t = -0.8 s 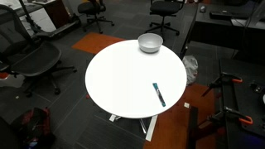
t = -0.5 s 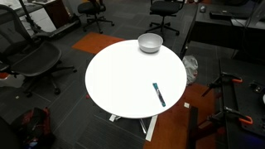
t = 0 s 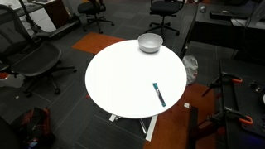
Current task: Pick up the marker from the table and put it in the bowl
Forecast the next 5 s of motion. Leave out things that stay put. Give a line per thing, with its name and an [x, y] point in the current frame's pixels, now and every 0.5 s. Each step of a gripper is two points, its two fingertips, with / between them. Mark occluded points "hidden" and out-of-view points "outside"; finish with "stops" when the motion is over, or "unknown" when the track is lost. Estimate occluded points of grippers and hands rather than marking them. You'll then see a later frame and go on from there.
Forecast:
gripper: outside [262, 3]/outside [251, 29]/[252, 41] [232, 42]/[227, 53] [219, 61]/[207, 74] [208, 79]/[194, 91] [195, 85]/[180, 96] [180, 82]/[165, 90] [176, 86]/[161, 95] [170, 84]/[155, 92] [168, 85]/[153, 92]

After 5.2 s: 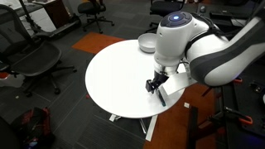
teal and black marker: [159, 94] [159, 94] [160, 93] [161, 78] [159, 54] [153, 39] [149, 30] [150, 29] [148, 43] stops
gripper: [167, 85]/[153, 92] [163, 89]/[157, 92] [161, 90]/[158, 92] [160, 75]/[157, 77] [159, 51]/[157, 53] [152, 35]/[150, 37] [149, 28]/[147, 30] [152, 23]/[150, 24] [155, 21]/[149, 25] [157, 14]/[147, 22] [166, 1]/[159, 9]

